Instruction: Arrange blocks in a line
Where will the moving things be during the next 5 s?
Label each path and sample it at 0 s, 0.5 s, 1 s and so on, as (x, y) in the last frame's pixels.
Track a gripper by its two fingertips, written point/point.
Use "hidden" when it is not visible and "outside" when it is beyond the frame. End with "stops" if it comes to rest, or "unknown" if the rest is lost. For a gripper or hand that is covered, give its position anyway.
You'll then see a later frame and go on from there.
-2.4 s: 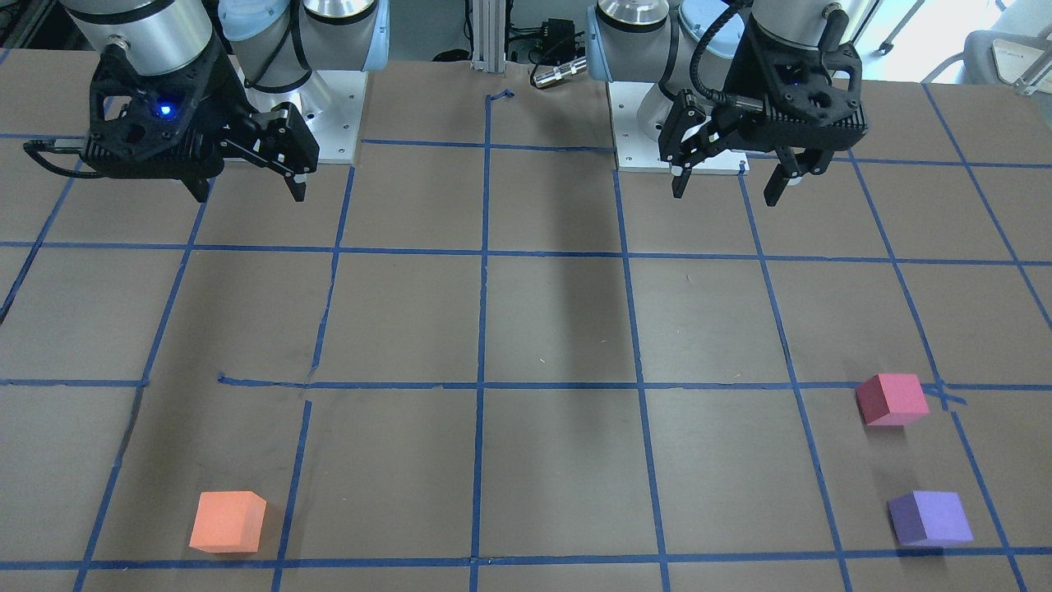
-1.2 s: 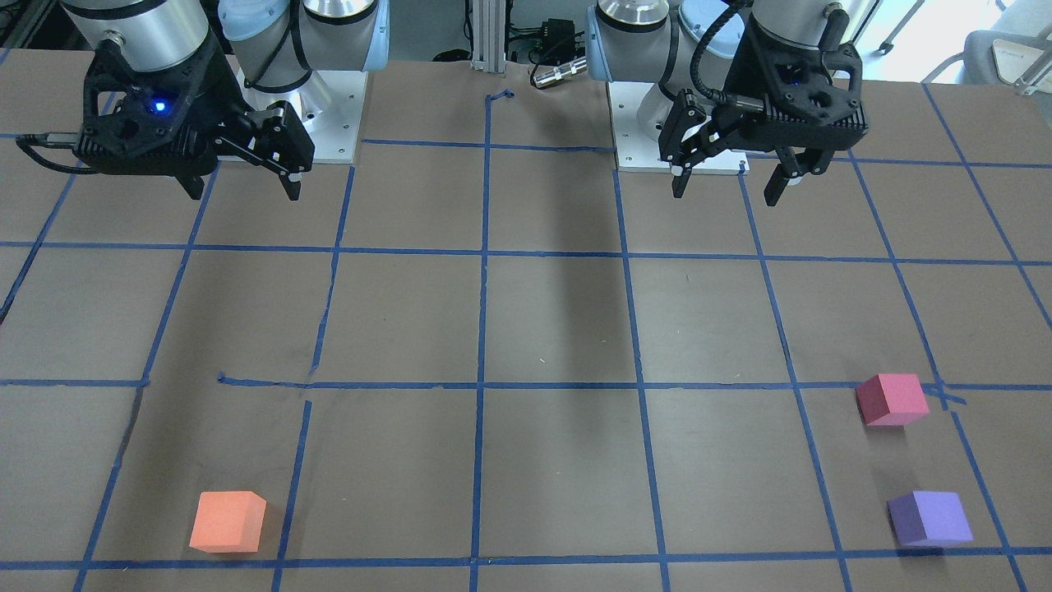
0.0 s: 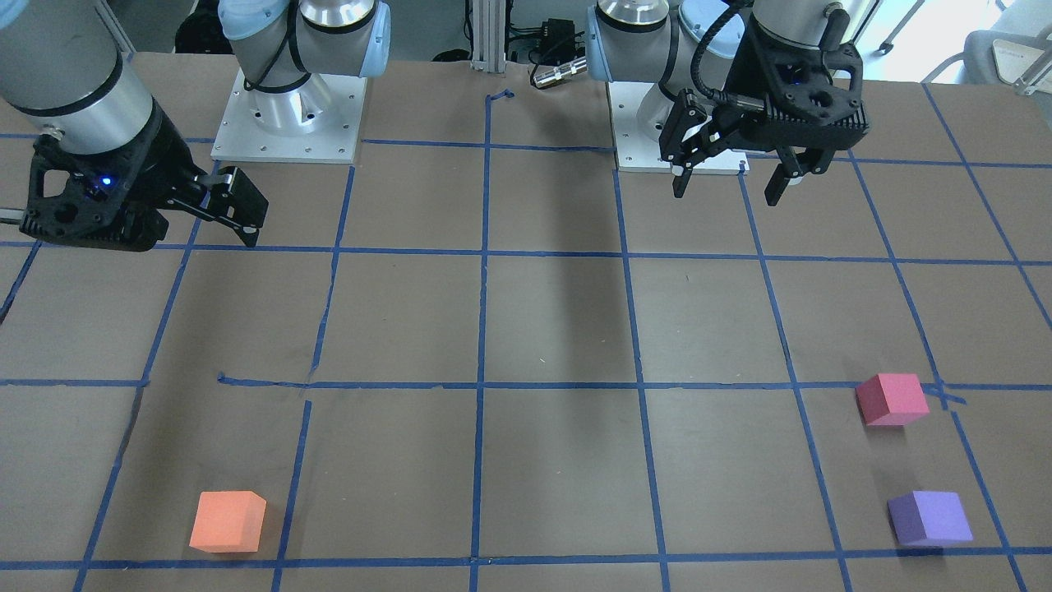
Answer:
orange block: (228, 521) (228, 521) (228, 521) (228, 521) (227, 523) (224, 527) (221, 531) (264, 516) (353, 483) (442, 450) (483, 441)
robot's right gripper: (252, 239)/(169, 233) (241, 380)/(161, 374) (253, 482)/(177, 478) (261, 518)/(189, 516) (262, 520)/(191, 517) (264, 520)/(198, 518) (252, 527)/(209, 524) (294, 513)/(248, 511) (417, 479)/(372, 478) (477, 456)/(435, 456) (516, 437)/(477, 437)

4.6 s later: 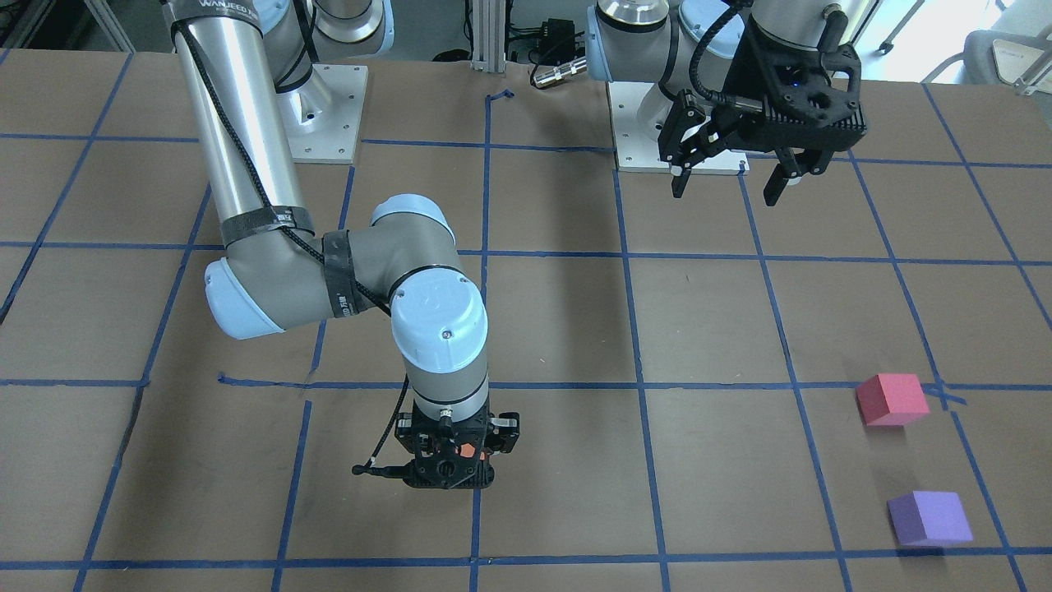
orange block: (455, 446) (488, 440) (510, 436) stops
robot's left gripper: (763, 201)/(679, 194) (766, 201)/(682, 195) (767, 201)/(684, 195) (767, 204)/(683, 197) (756, 227)/(675, 220) (716, 305)/(645, 299) (692, 353)/(629, 348) (674, 372)/(610, 370) (609, 411)/(543, 408) (553, 435)/(488, 434) (544, 439)/(481, 438)
robot's right gripper: (483, 453)/(442, 453) (520, 435)/(481, 435) (526, 433)/(488, 432) (540, 430)/(478, 428) (527, 416)/(459, 413) (432, 371)/(354, 374) (349, 283)/(261, 283) (337, 255)/(250, 253) (330, 270)/(247, 271) (289, 251)/(204, 253) (268, 236)/(180, 235)

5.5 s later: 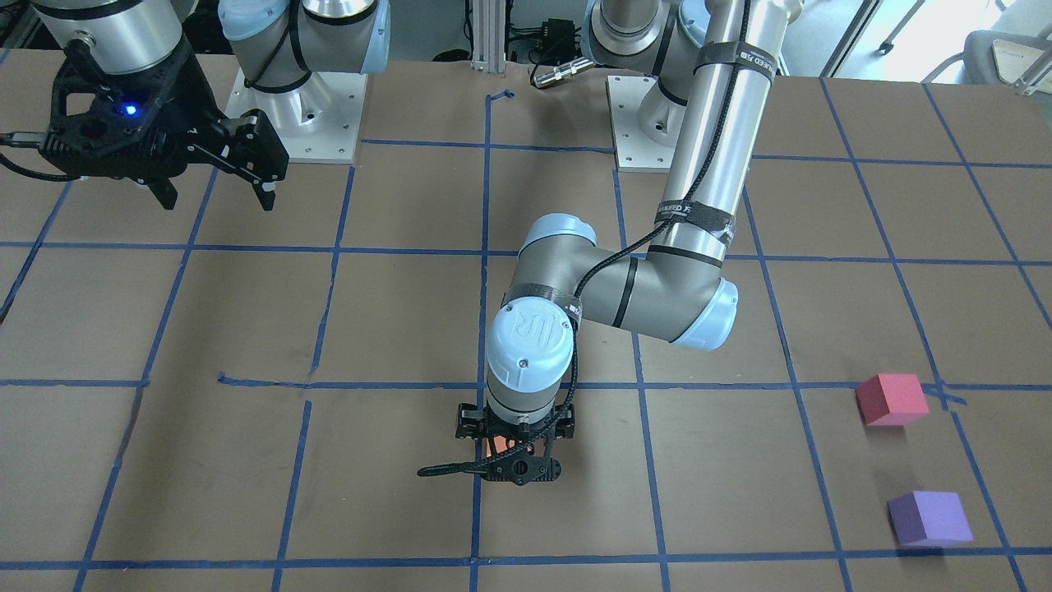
orange block: (510, 436) (533, 440) (557, 443) (581, 447) (761, 432) (905, 423) (943, 432) (936, 446) (930, 451) (926, 453) (921, 455)
robot's left gripper: (542, 437)/(480, 438) (523, 435)/(488, 436) (525, 430)/(490, 430) (629, 444)/(593, 448) (800, 441)/(764, 447) (928, 421)/(894, 423) (957, 432)/(924, 433) (950, 446)/(916, 445) (943, 453)/(909, 451) (936, 453)/(903, 452) (931, 452)/(899, 452)
robot's right gripper: (267, 204)/(178, 203) (279, 191)/(192, 192) (282, 183)/(196, 183) (283, 180)/(197, 180) (292, 177)/(206, 176) (307, 176)/(223, 173) (301, 181)/(217, 176) (289, 185)/(205, 176) (295, 182)/(212, 175) (309, 182)/(226, 179) (308, 183)/(226, 180)

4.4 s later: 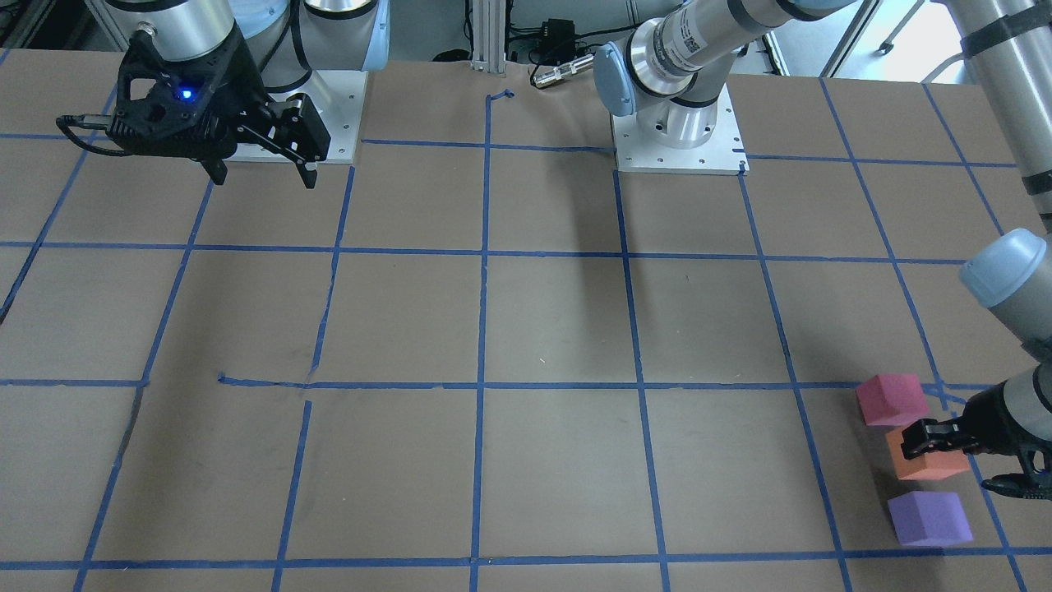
robot's left gripper: (938, 453)/(904, 453) (932, 452)/(900, 452) (924, 457)/(893, 457) (920, 463)/(889, 463) (919, 464)/(887, 464) (919, 467)/(887, 466) (921, 463)/(872, 461) (939, 461)/(881, 459) (971, 449)/(911, 449) (977, 419)/(911, 419) (967, 314)/(892, 314)

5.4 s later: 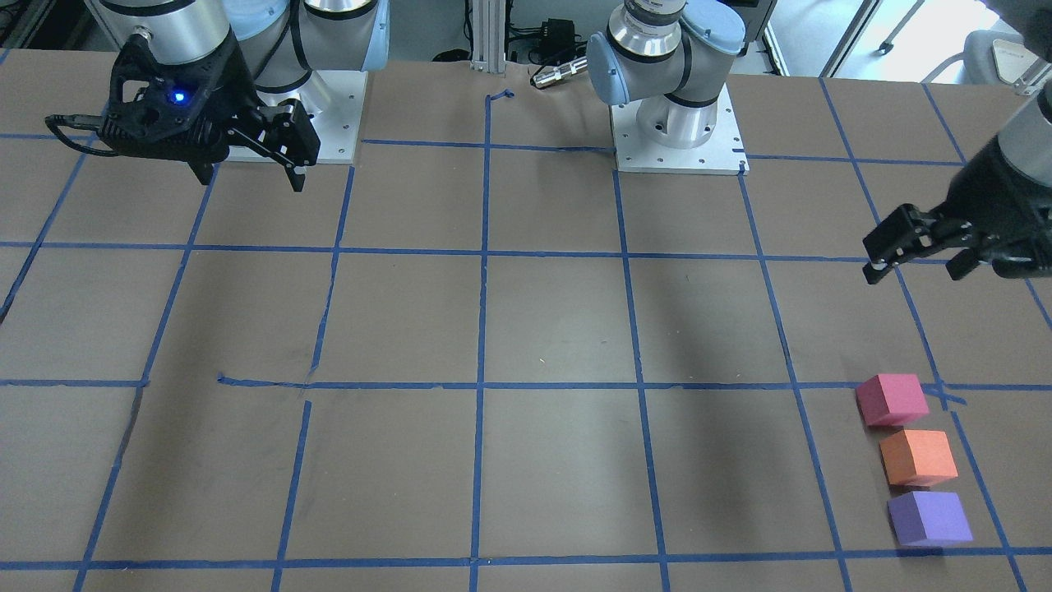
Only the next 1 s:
robot's left gripper: (888, 248)/(812, 257) (764, 229)/(684, 243) (729, 221)/(646, 225)

